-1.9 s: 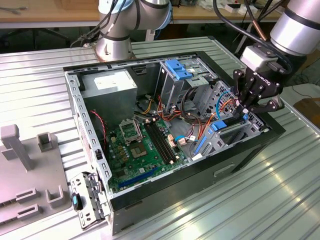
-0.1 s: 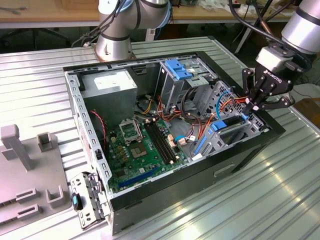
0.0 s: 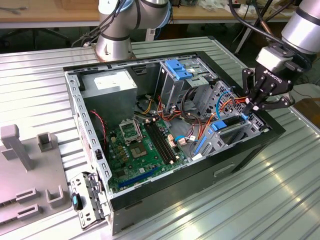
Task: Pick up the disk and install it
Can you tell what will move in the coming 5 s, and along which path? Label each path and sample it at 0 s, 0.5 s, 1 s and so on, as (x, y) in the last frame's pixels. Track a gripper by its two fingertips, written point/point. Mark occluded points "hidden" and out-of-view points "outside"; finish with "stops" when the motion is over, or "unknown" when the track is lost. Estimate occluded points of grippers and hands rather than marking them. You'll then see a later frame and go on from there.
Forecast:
gripper: (249, 111)/(249, 111) (250, 110)/(252, 111) (250, 107)/(256, 111) (251, 104)/(259, 110) (251, 105)/(260, 110) (252, 104)/(261, 109) (252, 101)/(261, 106) (252, 99)/(263, 105) (250, 97)/(269, 106) (250, 98)/(267, 104) (249, 98)/(262, 102)

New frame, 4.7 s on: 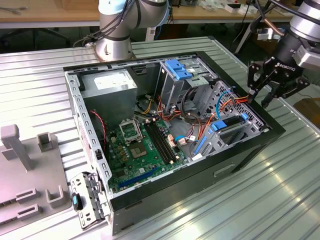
gripper: (251, 99)/(265, 103) (249, 97)/(261, 101) (248, 98)/(261, 100) (248, 98)/(260, 99) (247, 96)/(258, 97) (246, 96)/(257, 97) (248, 96)/(256, 96) stops

